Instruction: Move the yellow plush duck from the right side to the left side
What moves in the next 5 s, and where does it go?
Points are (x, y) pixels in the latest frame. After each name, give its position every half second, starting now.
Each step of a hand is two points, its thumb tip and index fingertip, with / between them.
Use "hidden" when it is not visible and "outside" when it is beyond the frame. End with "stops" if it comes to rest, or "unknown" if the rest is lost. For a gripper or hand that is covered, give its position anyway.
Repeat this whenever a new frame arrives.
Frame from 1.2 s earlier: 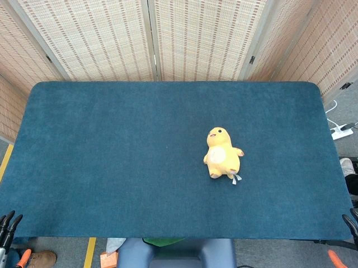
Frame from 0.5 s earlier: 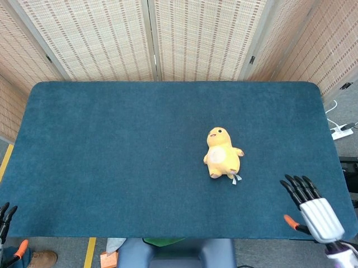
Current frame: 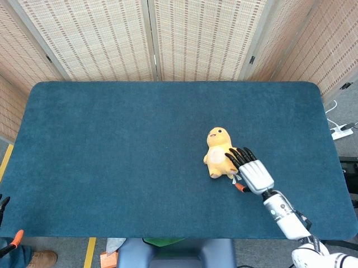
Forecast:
yellow plush duck: (222, 154) (220, 153) (203, 161) (159, 183) (137, 194) (137, 194) (138, 194) (138, 194) (138, 194) (138, 194) (135, 195)
left robot hand: (22, 231)/(10, 198) (18, 230)/(4, 197) (19, 231)/(5, 198) (18, 234)/(4, 200) (16, 235)/(2, 201) (18, 236)/(4, 202) (30, 236)/(17, 202) (76, 235)/(70, 202) (126, 230)/(129, 195) (150, 224)/(158, 190) (151, 215)/(157, 190)
right robot hand: (236, 184)/(225, 154) (229, 175)/(219, 149) (213, 180)/(202, 158) (173, 202)/(157, 181) (148, 209)/(134, 192) (155, 210)/(137, 190) (181, 213)/(162, 185) (258, 220)/(254, 185) (297, 229)/(303, 192) (306, 230)/(314, 193) (308, 234)/(317, 197)

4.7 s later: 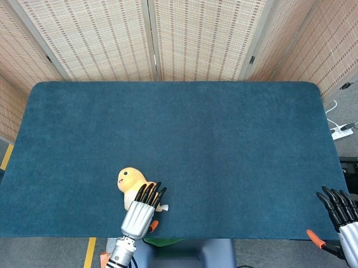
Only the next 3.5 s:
yellow plush duck: (138, 194) (133, 195) (123, 198) (95, 194) (72, 192) stops
left robot hand: (157, 222)/(166, 188) (147, 211)/(151, 192) (134, 216)/(136, 197) (105, 216)/(114, 205) (83, 211)/(94, 205) (81, 208)/(96, 195) (75, 216)/(85, 196) (35, 240)/(22, 209)
right robot hand: (308, 231)/(317, 193) (308, 236)/(317, 199) (308, 242)/(315, 206) (299, 244)/(304, 207) (287, 249)/(287, 212) (286, 252)/(285, 216) (286, 252)/(285, 216) (297, 243)/(302, 207)

